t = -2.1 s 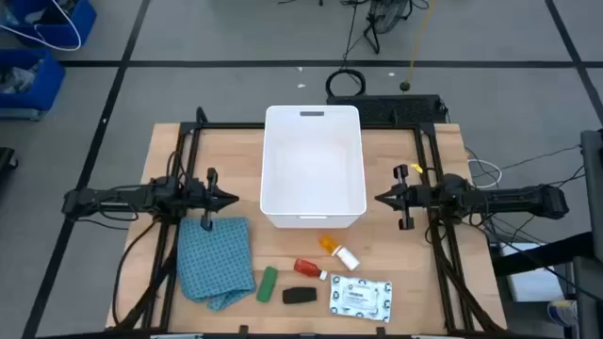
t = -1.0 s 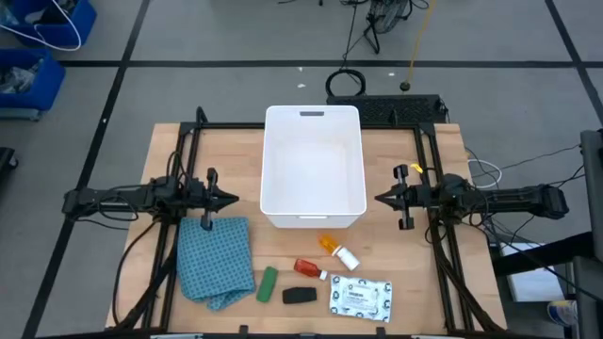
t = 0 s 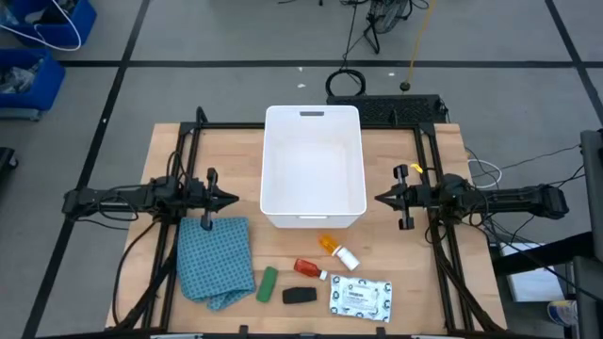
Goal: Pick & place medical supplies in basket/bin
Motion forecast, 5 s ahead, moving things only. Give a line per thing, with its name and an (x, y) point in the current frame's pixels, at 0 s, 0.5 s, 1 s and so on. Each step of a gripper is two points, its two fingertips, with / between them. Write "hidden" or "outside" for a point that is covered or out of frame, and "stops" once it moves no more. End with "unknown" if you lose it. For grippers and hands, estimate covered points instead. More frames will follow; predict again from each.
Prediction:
robot's right gripper: (373, 201)/(373, 201) (373, 201)/(373, 201) (374, 200)/(374, 200) (377, 199)/(377, 199) (385, 223)/(385, 223) (388, 271)/(387, 267) (387, 291)/(386, 277) (390, 298)/(393, 288) (387, 298)/(392, 288) (384, 297)/(387, 288) (387, 294)/(387, 294)

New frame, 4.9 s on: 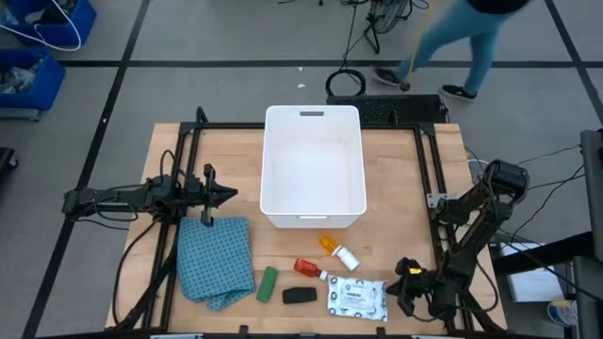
patterned white wipes packet: (357, 299) (358, 299) (358, 299) (358, 299) (358, 299) (358, 300) (360, 306) (366, 297) (374, 285) (380, 242) (372, 205)
robot's right gripper: (386, 292)/(386, 292) (386, 299)/(387, 295) (386, 300)/(392, 288) (378, 292)/(384, 281) (384, 297)/(389, 287) (378, 295)/(384, 286) (379, 290)/(379, 289) (378, 284)/(378, 284) (389, 279)/(389, 279) (390, 233)/(390, 233) (388, 180)/(388, 180)

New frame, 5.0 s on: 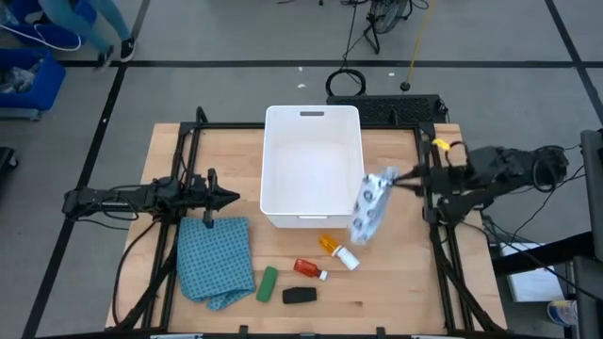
patterned white wipes packet: (372, 205) (393, 196) (364, 173) (326, 154) (309, 157) (315, 170) (319, 179) (320, 183) stops
robot's right gripper: (388, 180)/(388, 180) (405, 165)/(405, 165) (385, 144)/(385, 144) (331, 132)/(331, 132) (311, 147)/(311, 147) (314, 154)/(314, 154) (313, 158)/(313, 158) (312, 164)/(312, 164) (311, 161)/(309, 151) (315, 147)/(315, 142) (354, 186)/(354, 186)

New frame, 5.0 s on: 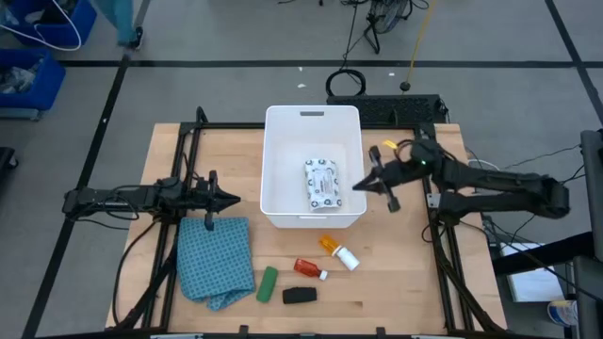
robot's left gripper: (241, 200)/(240, 201) (241, 201)/(241, 202) (241, 199)/(241, 201) (240, 194)/(240, 194) (264, 222)/(264, 222) (267, 264)/(267, 264) (274, 284)/(275, 285) (270, 271)/(284, 286) (263, 265)/(281, 280) (260, 276)/(275, 288) (265, 278)/(271, 283)
robot's right gripper: (354, 186)/(354, 186) (369, 186)/(369, 186) stops

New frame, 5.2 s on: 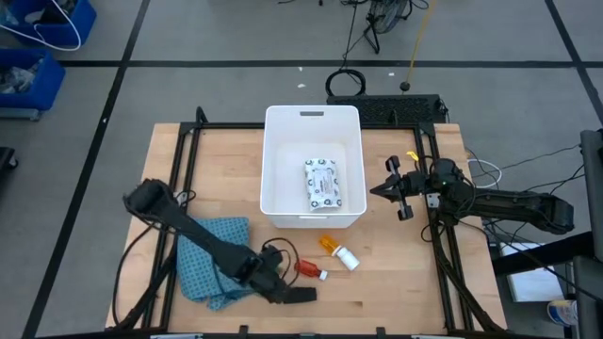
green bandage roll: hidden (257, 236) (246, 189) (246, 177) (255, 148) (293, 139) (319, 148) hidden hidden hidden (294, 151)
robot's left gripper: (273, 278)/(275, 281) (261, 229)/(263, 236) (255, 184)/(255, 190) (252, 173)/(253, 178) (245, 138)/(248, 141) (309, 140)/(310, 144) (317, 153)/(318, 156) (309, 159)/(311, 162) (308, 162)/(312, 168) (310, 144)/(316, 162) (275, 175)/(274, 181)

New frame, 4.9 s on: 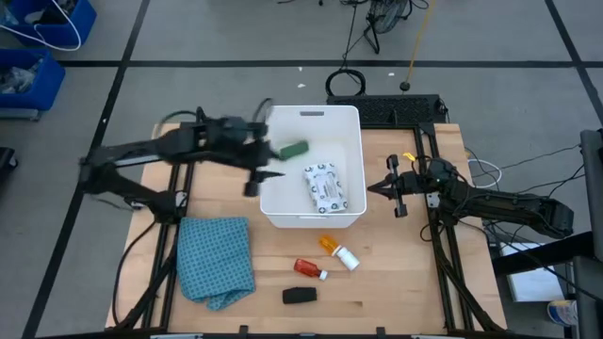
robot's left gripper: (285, 161)/(283, 174) (259, 184)/(259, 184) stops
robot's right gripper: (368, 188)/(368, 188) (367, 188)/(367, 188) (367, 188)/(367, 188) (389, 185)/(389, 185) (384, 205)/(384, 205) (370, 239)/(370, 239) (359, 257)/(360, 247) (355, 261)/(358, 246) (346, 265)/(351, 251) (346, 268)/(351, 254) (347, 266)/(347, 255)

